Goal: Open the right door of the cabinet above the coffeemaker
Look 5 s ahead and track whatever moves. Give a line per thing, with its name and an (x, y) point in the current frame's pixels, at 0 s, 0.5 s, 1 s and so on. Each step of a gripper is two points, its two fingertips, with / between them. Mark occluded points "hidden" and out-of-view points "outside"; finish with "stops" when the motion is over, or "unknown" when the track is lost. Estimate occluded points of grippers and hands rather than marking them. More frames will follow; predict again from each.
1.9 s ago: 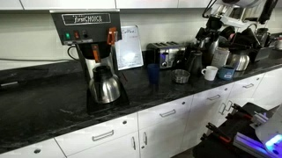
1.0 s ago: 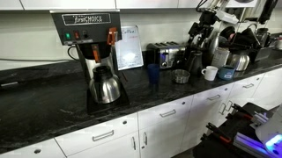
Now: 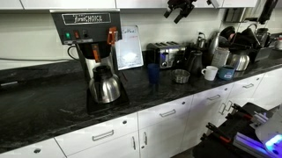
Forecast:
black two-finger gripper: (166, 17)/(176, 22) (165, 17)/(175, 22) (153, 5)/(163, 11) (144, 0)/(151, 4) (144, 0)/(151, 3) outside outside outside outside outside outside

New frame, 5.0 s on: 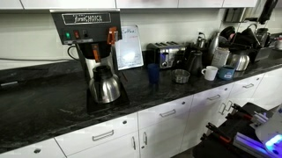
white cabinet door: (147, 4) (147, 4) (147, 4) (147, 4) (147, 4) (148, 4) (149, 4) (150, 4) (152, 3) (155, 3) (159, 3)

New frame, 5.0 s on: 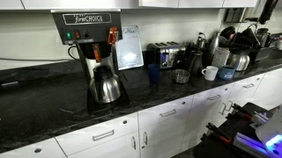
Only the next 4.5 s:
white cabinet door: (159, 3) (165, 3) (170, 3) (175, 3) (180, 3) (186, 3) (192, 3) (197, 3) (202, 3) (207, 3)

